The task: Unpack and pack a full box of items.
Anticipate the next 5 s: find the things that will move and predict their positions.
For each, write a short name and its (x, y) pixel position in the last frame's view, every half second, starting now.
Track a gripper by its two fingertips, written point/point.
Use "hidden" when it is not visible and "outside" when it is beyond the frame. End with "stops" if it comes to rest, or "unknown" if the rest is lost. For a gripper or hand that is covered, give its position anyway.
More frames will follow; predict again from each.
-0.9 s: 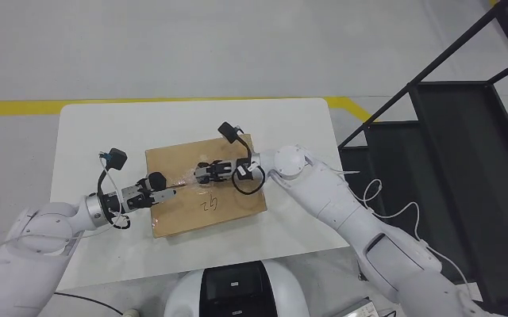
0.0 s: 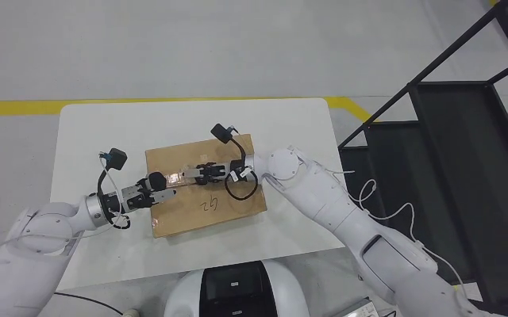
robot's left gripper: (161, 179)/(174, 194) (130, 171)/(134, 184) (124, 177)/(126, 188) (116, 180)/(117, 191) (104, 183)/(103, 193) (98, 185)/(95, 195) (123, 184)/(124, 197) (144, 187)/(149, 200) (147, 179)/(154, 188) (152, 178)/(157, 186) (122, 167)/(114, 171)
robot's right gripper: (183, 174)/(198, 176) (178, 178)/(198, 179) (158, 182)/(182, 180) (140, 183)/(167, 181) (124, 197)/(155, 192) (118, 191)/(147, 186) (142, 176)/(156, 173) (230, 172)/(233, 168) (271, 166)/(264, 165) (295, 154)/(285, 155) (345, 129)/(320, 133)

